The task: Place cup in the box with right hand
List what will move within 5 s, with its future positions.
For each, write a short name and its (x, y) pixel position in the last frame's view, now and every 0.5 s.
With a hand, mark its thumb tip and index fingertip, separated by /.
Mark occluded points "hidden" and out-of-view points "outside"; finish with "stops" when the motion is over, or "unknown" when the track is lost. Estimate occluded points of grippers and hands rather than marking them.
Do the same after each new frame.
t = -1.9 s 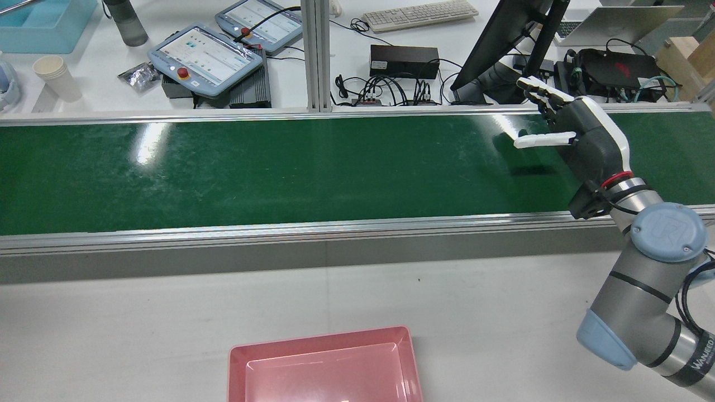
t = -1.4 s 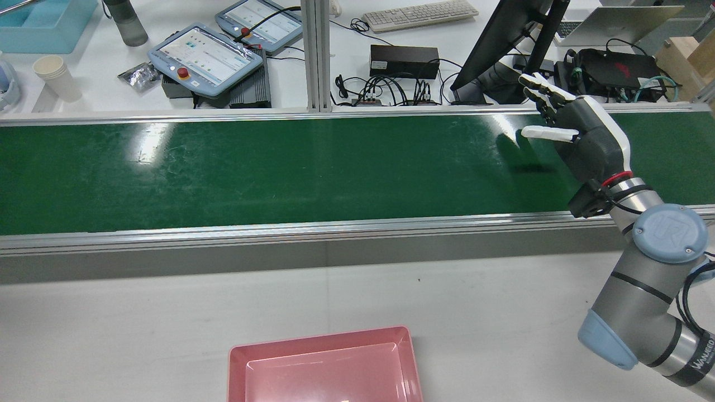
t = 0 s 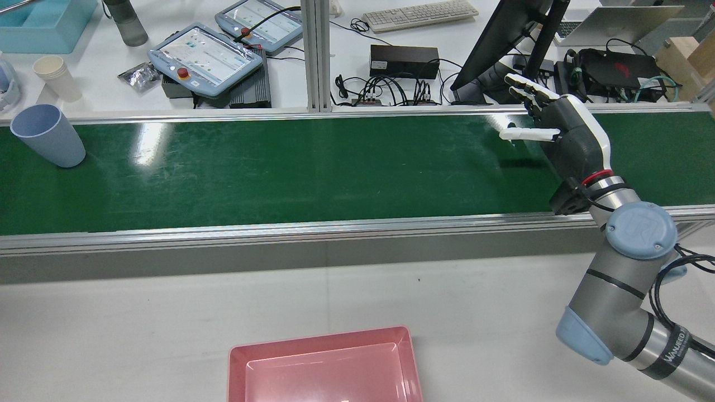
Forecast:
light blue plastic cup: (49, 135) (95, 134) (140, 132) (184, 131) (226, 130) (268, 129) (313, 128) (354, 127) (396, 125) (436, 124) (475, 123)
right robot hand: (500, 134)/(506, 77) (497, 133)/(503, 77) (490, 132)/(496, 78) (486, 133)/(492, 79) (483, 136)/(489, 82) (481, 139)/(485, 84) stops

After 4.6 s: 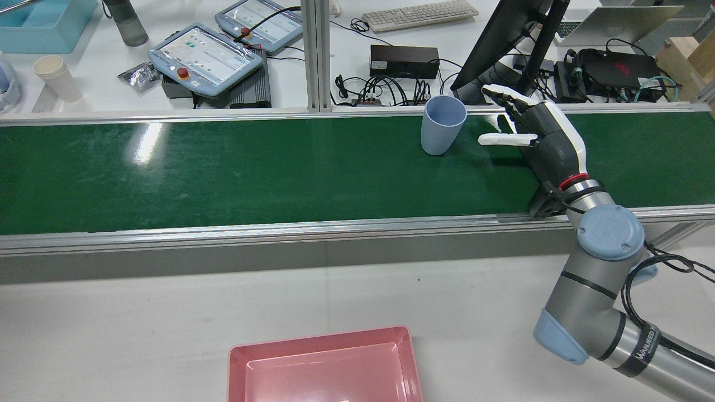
light blue plastic cup: (442, 124) (482, 123) (511, 120) (526, 113) (519, 97) (451, 156) (388, 245) (349, 305) (327, 342) (305, 386) (263, 396)
right robot hand: (479, 140)/(483, 88) (481, 139)/(484, 89) (491, 126)/(496, 90) (507, 112)/(511, 89) (499, 100)/(492, 75) (428, 169)/(416, 131) (364, 270)/(354, 221) (324, 346)/(316, 279) (302, 370)/(295, 261) (317, 395)/(304, 253) (405, 305)/(383, 178)

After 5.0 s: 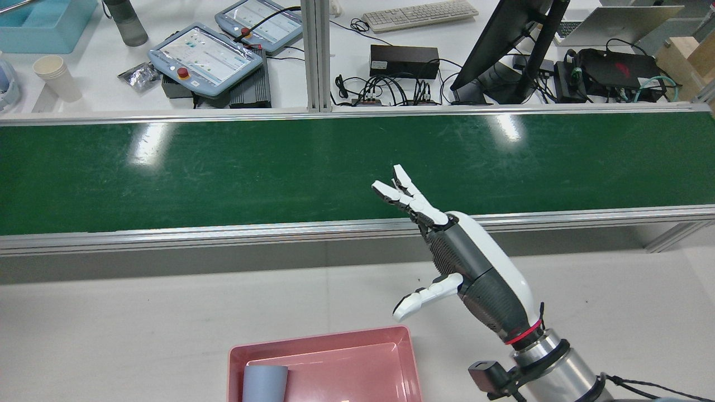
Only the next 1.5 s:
right robot hand: (394, 316)/(373, 185) (502, 200)/(480, 111) (638, 118)/(611, 55) outside

